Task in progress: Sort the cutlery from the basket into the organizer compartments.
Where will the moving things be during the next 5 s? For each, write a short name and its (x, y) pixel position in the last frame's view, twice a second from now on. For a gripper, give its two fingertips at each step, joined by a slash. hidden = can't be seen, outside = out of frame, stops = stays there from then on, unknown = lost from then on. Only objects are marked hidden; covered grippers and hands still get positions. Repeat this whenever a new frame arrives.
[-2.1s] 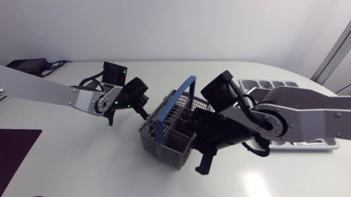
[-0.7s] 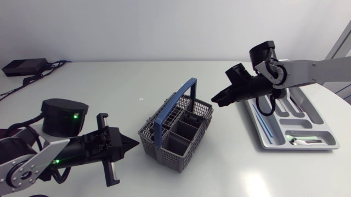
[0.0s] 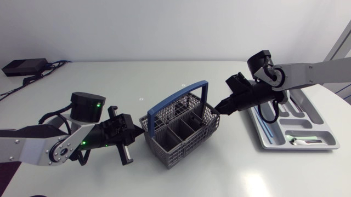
gray cutlery basket with blue handle: (179, 127) (174, 123) stops
silver fork: (196, 124) (191, 126) (189, 126) (189, 126) (189, 126) (189, 126) hidden hidden (194, 104) (257, 78) (293, 91)
robot's left gripper: (145, 135)/(145, 135) (140, 118)/(140, 118) (135, 113)/(135, 113) (128, 119)/(128, 119) (139, 128)/(139, 128) (142, 131)/(142, 131) (144, 132)/(144, 132) (147, 135)/(147, 135) (149, 136)/(149, 136) stops
robot's right gripper: (210, 114)/(210, 114) (204, 121)/(204, 121) (216, 117)/(219, 115) (211, 127)/(216, 120) (191, 135)/(195, 126) (183, 133)/(189, 123) (181, 128)/(184, 122) (183, 122)/(184, 121) (188, 98)/(188, 98) (254, 65)/(254, 65) (292, 73)/(292, 73)

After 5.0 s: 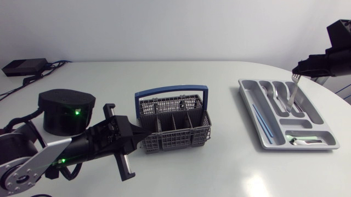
silver fork: (293, 91) (303, 91) (295, 96) (291, 95) (289, 96) (286, 97) (285, 99) (283, 100) stops
robot's left gripper: (151, 138)/(151, 138) (151, 138)/(151, 138) (152, 139)/(152, 139) (149, 137)/(149, 137) (149, 135)/(149, 135) (149, 135)/(149, 135) (148, 136)/(148, 136) (148, 136)/(148, 136) (147, 137)/(147, 137) (142, 133)/(142, 133) (133, 126)/(133, 126)
robot's right gripper: (292, 73)/(292, 73) (300, 74)/(300, 74) (293, 80)/(293, 80) (288, 81)/(288, 81) (285, 81)/(285, 81) (279, 88)/(279, 88) (277, 90)/(277, 90) (278, 88)/(283, 89) (274, 85)/(284, 87) (253, 82)/(265, 83) (229, 105)/(240, 104)

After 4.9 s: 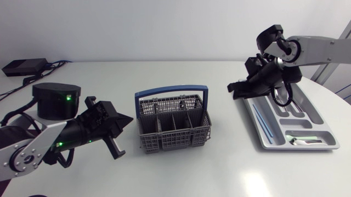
robot's left gripper: (133, 123)/(133, 123) (135, 130)/(135, 130) (140, 126)/(140, 127) (143, 121)/(143, 121) (143, 121)/(143, 121) (135, 116)/(135, 116) (117, 106)/(118, 106) (92, 98)/(105, 109) (65, 83)/(82, 91) (51, 98)/(82, 107) (47, 117)/(78, 121)
robot's right gripper: (233, 99)/(245, 99) (220, 119)/(222, 119) (211, 121)/(211, 121) (210, 119)/(210, 119) (209, 117)/(209, 117) (216, 118)/(216, 118) (234, 108)/(237, 107) (242, 110)/(263, 103) (256, 108)/(284, 100) (267, 111)/(298, 103) (272, 116)/(305, 108)

